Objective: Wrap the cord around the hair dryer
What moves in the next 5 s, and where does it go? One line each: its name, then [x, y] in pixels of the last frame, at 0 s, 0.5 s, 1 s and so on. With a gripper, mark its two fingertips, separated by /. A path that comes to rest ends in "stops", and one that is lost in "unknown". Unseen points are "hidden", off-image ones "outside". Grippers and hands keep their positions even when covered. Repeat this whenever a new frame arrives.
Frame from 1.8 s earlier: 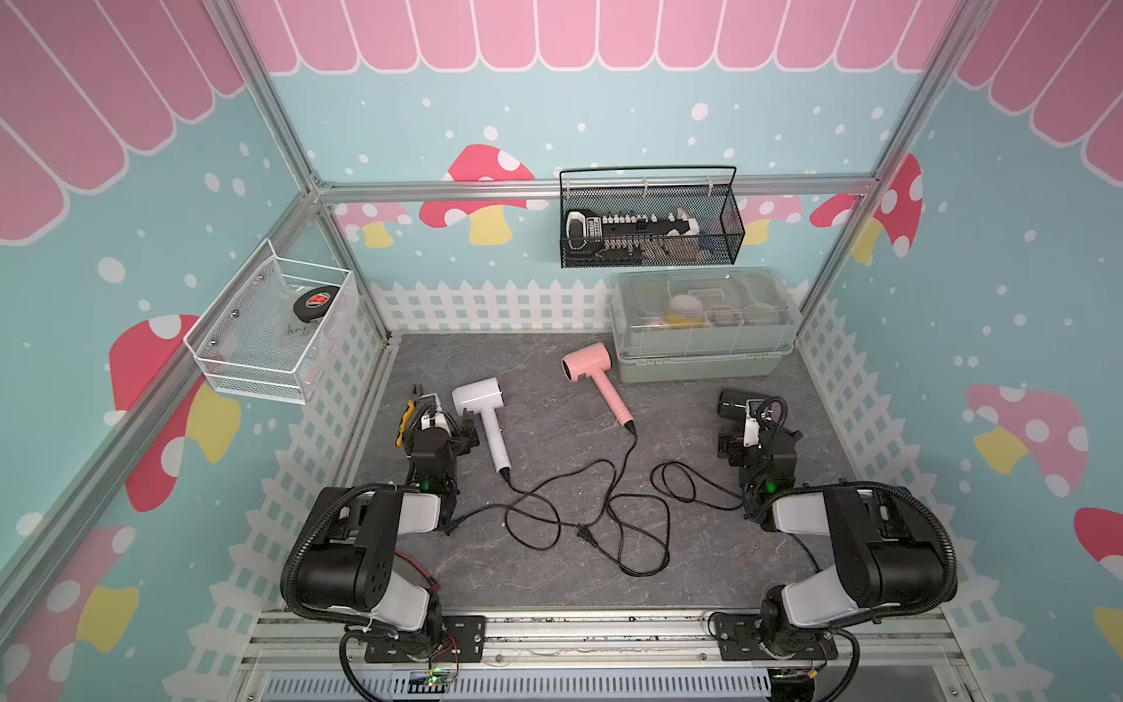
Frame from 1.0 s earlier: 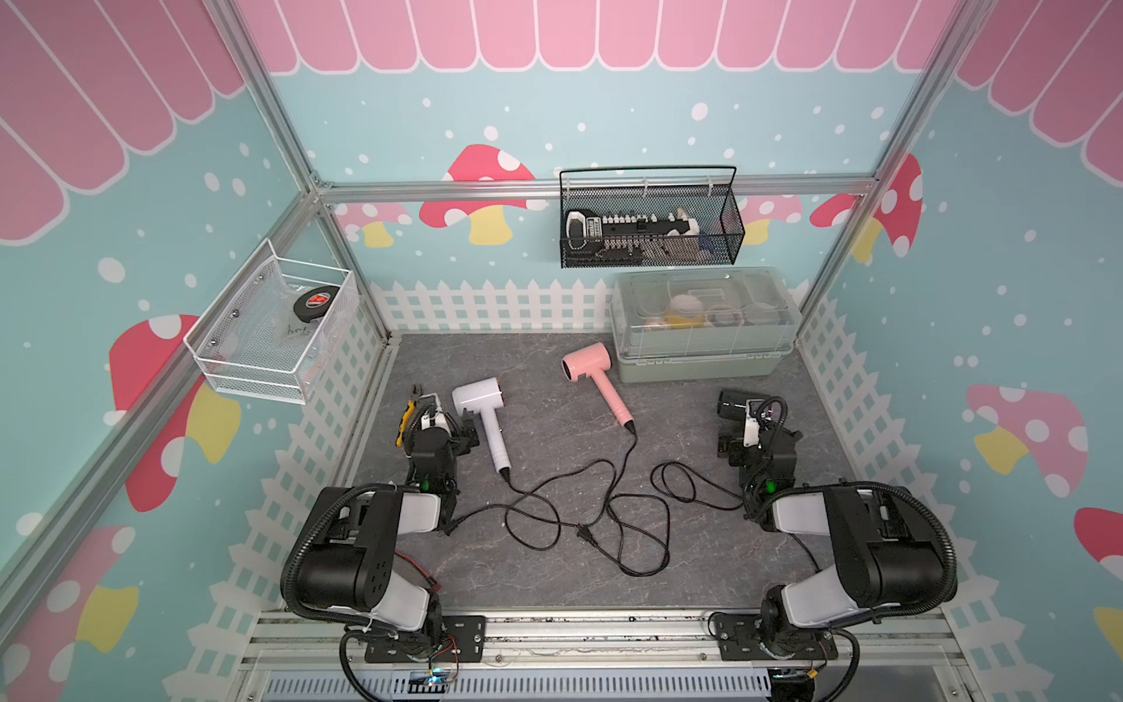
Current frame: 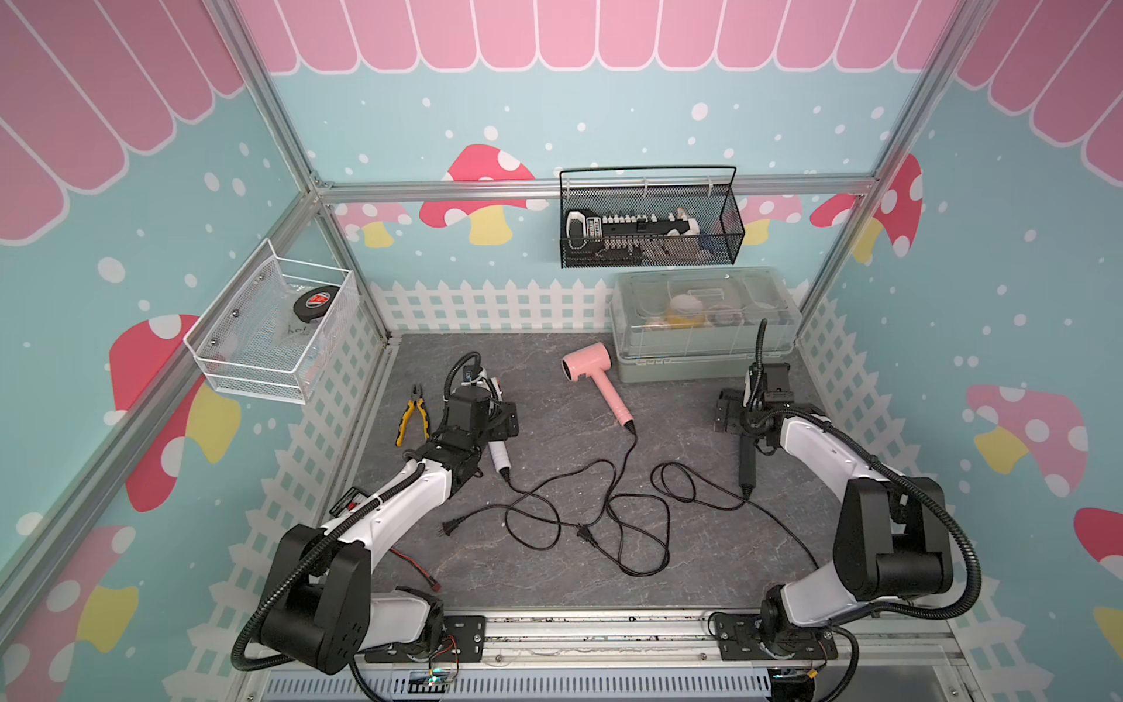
dark grey hair dryer with magenta ring: [747, 430] [747, 430] [747, 430] [707, 412] [667, 393] [630, 401] [607, 422] [605, 429] [606, 430] [607, 429] [565, 391]
black power cord with plug: [732, 504] [732, 504] [732, 504] [713, 499] [694, 493] [678, 491] [677, 494] [677, 495] [677, 495] [677, 495] [674, 486]
robot's left gripper: [468, 408]/[511, 405] [484, 414]/[525, 413] [486, 415]/[527, 414] [488, 415]/[529, 414] [497, 405]/[538, 405] [536, 392]/[568, 400] [567, 412]/[591, 425] [578, 419]/[599, 432] [581, 424]/[600, 436] [585, 424]/[604, 436] [543, 391]/[567, 403]
robot's right gripper: [720, 416]/[763, 424] [726, 451]/[761, 459] [734, 455]/[755, 460] [733, 450]/[744, 453] [686, 423]/[697, 419] [642, 424]/[649, 414] [623, 435]/[626, 423] [625, 433]/[627, 419] [623, 433]/[625, 419] [627, 433]/[629, 420] [639, 395]/[663, 364]

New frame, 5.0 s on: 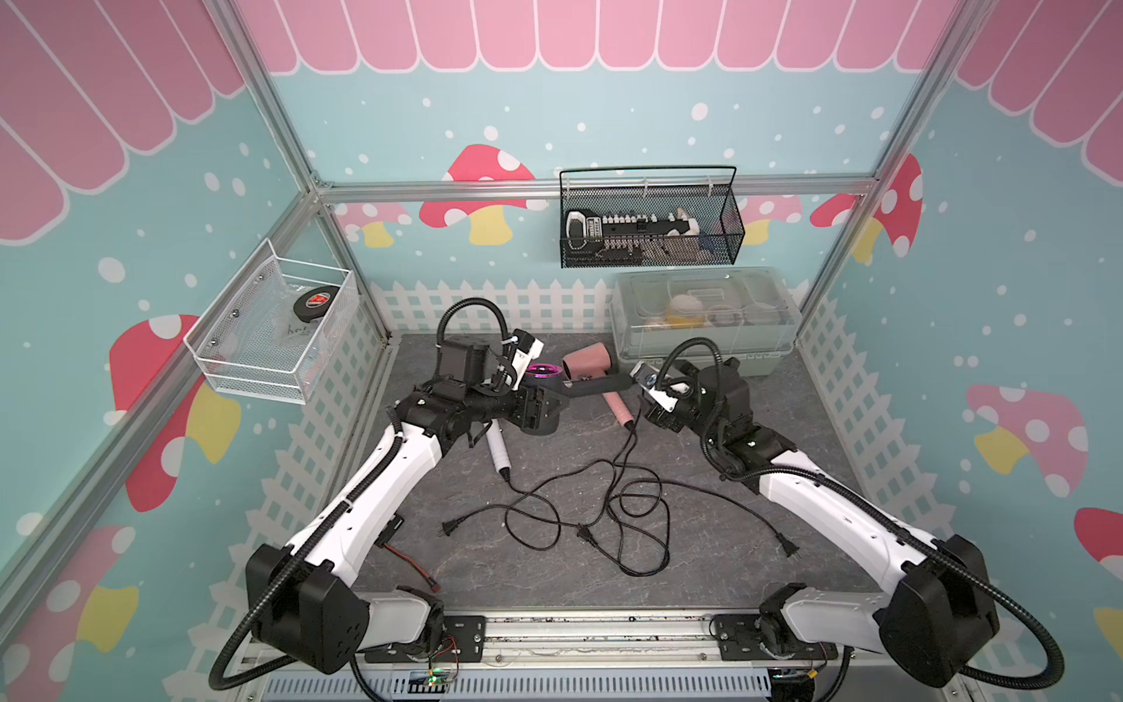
dark grey hair dryer with magenta ring: [565, 391] [532, 340] [524, 330] [523, 328] [523, 328] [524, 329] [525, 330] [531, 334] [572, 375] [605, 413] [637, 444]
black power cord with plug: [674, 486] [669, 448] [663, 439] [662, 438] [662, 439] [660, 439] [658, 439] [661, 415] [655, 398] [655, 386] [665, 395]
robot's left gripper: [543, 391]/[567, 403] [505, 340]/[537, 352] [492, 330]/[525, 341] [491, 330]/[524, 341] [493, 330]/[525, 342] [493, 331]/[526, 342] [494, 331]/[526, 342] [500, 331]/[531, 342] [542, 368]/[567, 380] [583, 407]/[604, 426] [612, 432]/[629, 456]
robot's right gripper: [639, 395]/[663, 363] [657, 400]/[688, 377] [646, 443]/[668, 425] [633, 477]/[647, 457] [639, 467]/[649, 452] [635, 477]/[644, 461] [641, 468]/[642, 467] [653, 424]/[653, 423] [660, 368]/[661, 367] [661, 311]/[661, 309] [647, 279]/[648, 278]

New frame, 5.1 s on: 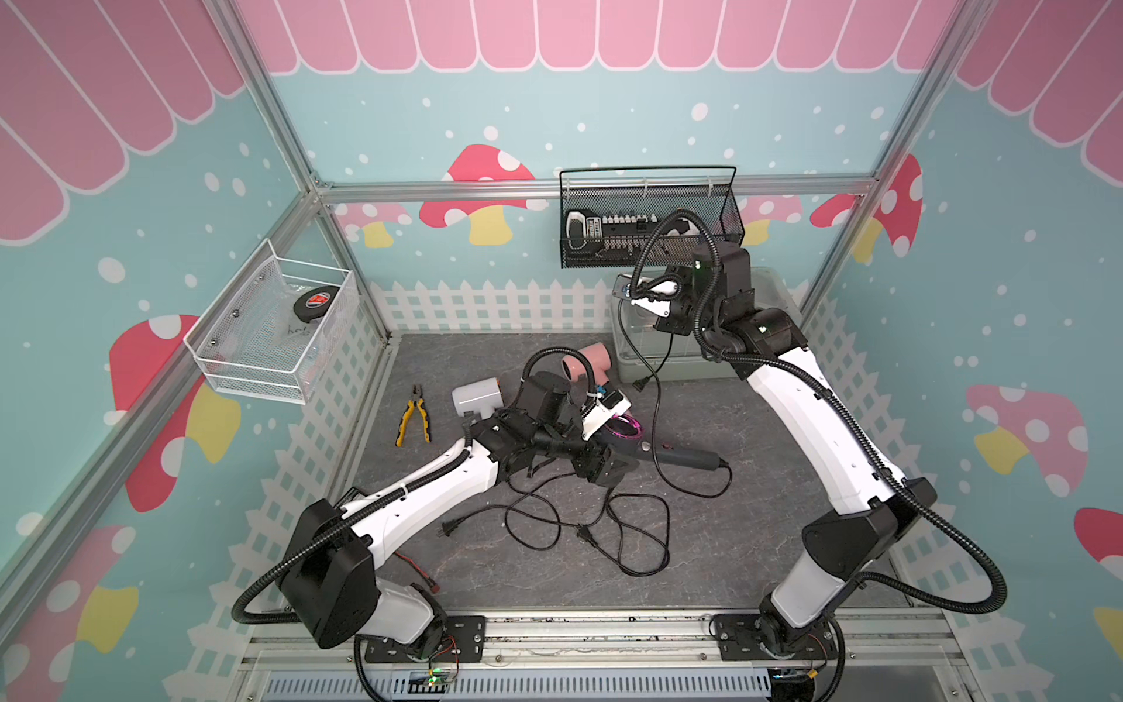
dark grey hair dryer with magenta ring: [646, 453] [634, 424] [611, 381] [583, 348] [543, 316] [526, 305] [519, 307] [522, 329] [577, 387] [619, 430] [638, 431]
black power cord with plug: [669, 400] [687, 394] [689, 371] [667, 360] [616, 363] [595, 363] [590, 366] [597, 377] [645, 393] [667, 398] [684, 390]
robot's left gripper: [620, 438]/[635, 464] [622, 412]/[633, 444] [596, 373]/[607, 399] [559, 339]/[573, 357] [515, 314]/[532, 325] [506, 309]/[523, 318] [498, 313]/[519, 320] [495, 329]/[523, 335] [551, 383]/[576, 399] [593, 418]/[611, 442] [622, 424]/[634, 452]
robot's right gripper: [655, 285]/[655, 283] [679, 313]/[679, 312] [689, 339]/[690, 338] [674, 367]/[675, 367] [635, 420]/[636, 419] [622, 450]/[623, 449] [624, 456]/[625, 455] [652, 421]/[653, 419] [669, 360]/[669, 358] [689, 312]/[689, 310] [684, 323]/[685, 322]

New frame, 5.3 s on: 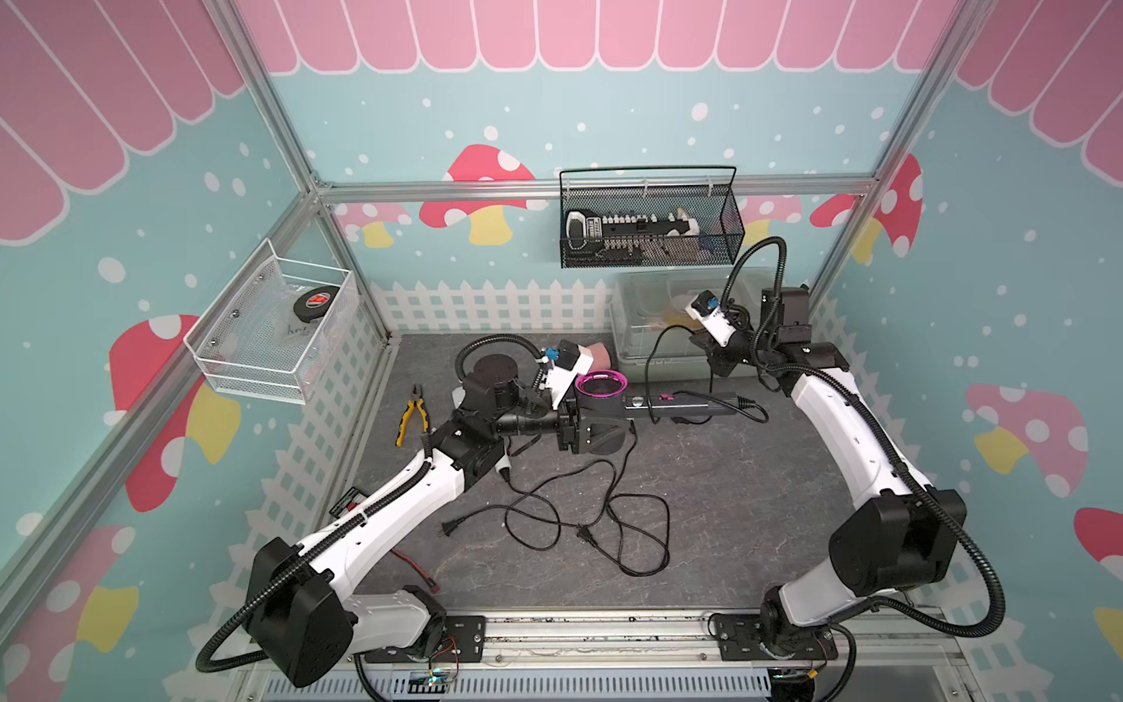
dark grey hair dryer with magenta ring: [635, 409] [625, 378] [614, 348] [600, 324] [582, 319] [569, 329] [584, 367] [615, 405] [644, 437] [652, 424] [634, 388]
black power cord with plug: [691, 379] [688, 372] [664, 369] [642, 364] [625, 362] [618, 369] [646, 386] [669, 393] [689, 393] [697, 396] [691, 381]
robot's left gripper: [618, 398]/[627, 425] [609, 370]/[618, 396] [597, 344]/[610, 361] [580, 323]/[596, 337] [567, 316]/[585, 328] [544, 318]/[572, 329] [559, 362]/[587, 380] [584, 391]/[607, 416] [619, 417]/[634, 450] [630, 405]/[641, 446] [610, 367]/[623, 401]
robot's right gripper: [691, 338]/[692, 337] [681, 356]/[682, 355] [649, 394]/[649, 393] [632, 427]/[633, 426] [624, 447]/[624, 446] [629, 442]/[630, 440] [658, 386]/[659, 385] [676, 345]/[676, 344] [684, 316]/[684, 314] [667, 345]/[667, 344] [661, 368]/[663, 362]

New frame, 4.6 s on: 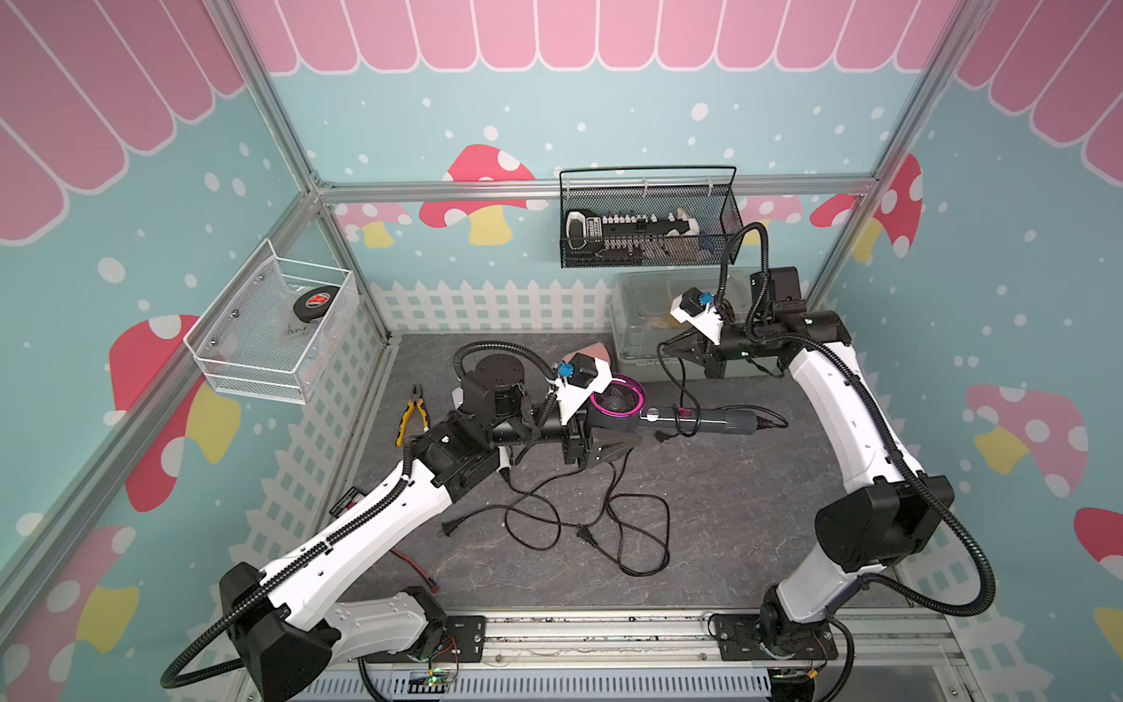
dark grey hair dryer with magenta ring: [653, 419] [630, 380] [610, 346] [594, 321] [577, 303] [573, 308] [587, 341] [613, 391] [642, 440] [647, 434] [640, 413]
black power cord with plug: [698, 397] [690, 377] [680, 358] [667, 344] [643, 344] [623, 355] [630, 368] [656, 381] [678, 401] [683, 414] [681, 412]
robot's left gripper: [628, 398]/[639, 438] [607, 361]/[621, 394] [590, 334]/[605, 364] [569, 313]/[588, 338] [552, 296]/[576, 311] [545, 300]/[573, 308] [559, 335]/[590, 348] [588, 387]/[612, 409] [621, 420]/[636, 453] [626, 423]/[637, 461] [615, 393]/[628, 425]
robot's right gripper: [666, 350]/[666, 349] [658, 372]/[660, 367] [654, 390]/[656, 386] [655, 399]/[656, 397] [632, 419]/[633, 418] [614, 441]/[615, 440] [634, 401]/[635, 400] [656, 358]/[657, 356] [680, 337]/[680, 335] [662, 377]/[663, 375] [647, 398]/[647, 397]

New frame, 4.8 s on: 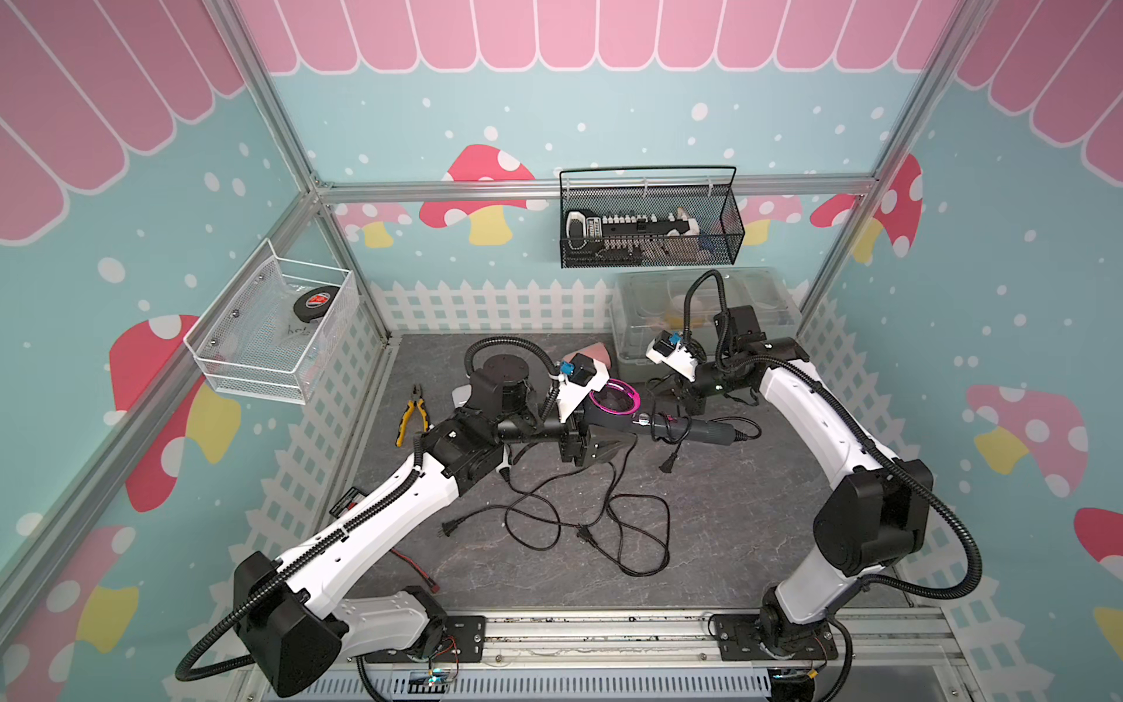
dark grey hair dryer with magenta ring: [646, 423] [633, 398] [619, 374] [607, 355] [602, 346] [601, 345] [595, 337] [572, 319] [569, 337] [604, 381] [628, 414]
black power cord with plug: [684, 419] [676, 400] [667, 381] [663, 360] [651, 347] [652, 347] [643, 343] [615, 333] [604, 351] [644, 381] [654, 400]
robot's left gripper: [621, 404]/[632, 439] [612, 380]/[624, 410] [598, 357]/[612, 386] [588, 340]/[601, 368] [583, 332]/[597, 358] [583, 332]/[597, 357] [579, 327]/[595, 350] [545, 312]/[571, 324] [543, 327]/[572, 336] [578, 368]/[605, 385] [600, 400]/[619, 425]
robot's right gripper: [650, 395]/[651, 394] [647, 405]/[649, 400] [644, 411]/[645, 407] [642, 416]/[644, 412] [641, 415]/[642, 413] [629, 414]/[634, 405] [622, 414]/[623, 413] [605, 453]/[606, 452] [604, 460]/[604, 459] [635, 402]/[635, 401] [666, 358]/[667, 357]

